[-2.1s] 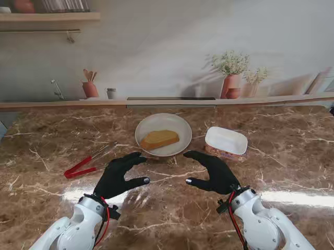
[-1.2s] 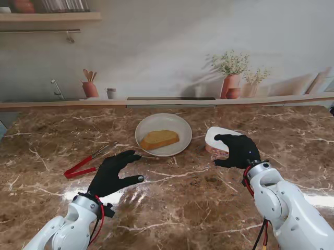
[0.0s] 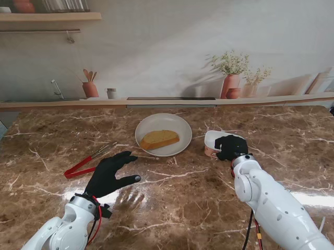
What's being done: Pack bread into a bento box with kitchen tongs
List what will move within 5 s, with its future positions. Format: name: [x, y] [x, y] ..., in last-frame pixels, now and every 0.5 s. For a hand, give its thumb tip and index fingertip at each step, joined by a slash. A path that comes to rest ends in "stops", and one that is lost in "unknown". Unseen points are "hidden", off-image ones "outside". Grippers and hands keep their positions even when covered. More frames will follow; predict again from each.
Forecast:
white bento box: [225, 146] [202, 166] [175, 185] [161, 191] stops
left hand: [140, 178]/[137, 158] [139, 179]/[136, 158] [137, 179]/[134, 158] [136, 180]/[133, 159] [134, 180]/[131, 159] [133, 179]/[130, 158] [133, 178]/[130, 157] [124, 174]/[120, 151] [105, 168]/[100, 141] [89, 166]/[85, 139] [92, 169]/[88, 146]
right hand: [217, 155]/[216, 147] [197, 179]/[196, 171] [171, 200]/[169, 193] [154, 209]/[155, 202] [150, 209]/[153, 199] [151, 205]/[153, 186] [170, 190]/[171, 164] [193, 180]/[193, 155] [204, 177]/[205, 155] [201, 176]/[203, 154] [199, 176]/[201, 155]

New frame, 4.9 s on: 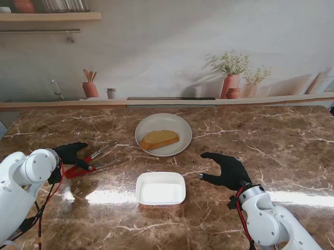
red-handled metal tongs: [95, 161] [95, 161] [95, 161] [95, 161] [94, 161] [93, 160] [93, 159] [91, 163] [90, 164] [92, 155] [110, 141]
left hand: [92, 169]/[87, 145] [94, 172]/[92, 149] [95, 173]/[95, 149] [98, 173]/[97, 149] [96, 171]/[95, 151] [93, 169]/[94, 151] [93, 167]/[94, 150] [92, 172]/[94, 155] [90, 173]/[93, 156] [92, 164]/[96, 146] [107, 149]/[115, 133]
right hand: [200, 176]/[201, 155] [198, 177]/[199, 157] [197, 177]/[199, 158] [196, 178]/[198, 159] stops

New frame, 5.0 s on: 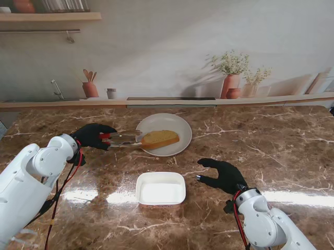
red-handled metal tongs: [112, 140] [119, 139] [120, 140] [123, 142] [126, 143] [129, 144] [130, 144] [130, 144] [131, 144] [131, 144] [131, 140]
slice of bread: [159, 140] [159, 140] [159, 140] [161, 140] [163, 140] [166, 140] [167, 140] [168, 141] [169, 142] [169, 141] [170, 135]
left hand: [109, 148]/[116, 132] [117, 148]/[125, 131] [121, 147]/[126, 131] [123, 149]/[129, 133] [126, 151]/[131, 134] [130, 153]/[135, 136] [131, 152]/[134, 136] [131, 153]/[133, 136] [133, 153]/[131, 136] [133, 153]/[130, 136] [133, 150]/[130, 133]

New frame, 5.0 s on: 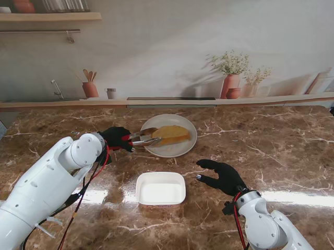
red-handled metal tongs: [131, 140] [125, 142] [113, 156] [106, 172] [107, 176] [108, 178] [108, 178] [108, 178] [107, 176] [106, 174] [91, 167]
slice of bread: [170, 135] [167, 136] [159, 153] [155, 173] [155, 180] [156, 183] [156, 184] [154, 187] stops
left hand: [134, 150]/[130, 133] [126, 153]/[124, 134] [112, 169]/[112, 148] [104, 185]/[108, 163] [104, 189]/[108, 166] [104, 191]/[109, 167] [105, 191]/[111, 167] [104, 191]/[112, 168] [102, 189]/[112, 166] [102, 186]/[112, 164] [91, 179]/[93, 156]

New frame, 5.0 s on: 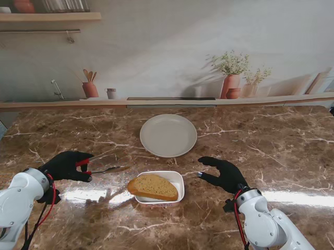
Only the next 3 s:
red-handled metal tongs: [91, 167] [86, 172] [93, 176] [93, 176] [90, 169] stops
left hand: [91, 179]/[93, 156] [90, 182]/[87, 163] [94, 177]/[90, 160] [94, 170]/[85, 150] [99, 163]/[89, 136] [125, 169]/[121, 142] [138, 170]/[137, 145]
right hand: [198, 174]/[198, 159] [198, 174]/[198, 159] [198, 173]/[199, 159] [199, 173]/[199, 158] [199, 172]/[200, 157] [199, 171]/[200, 152] [198, 169]/[198, 145]

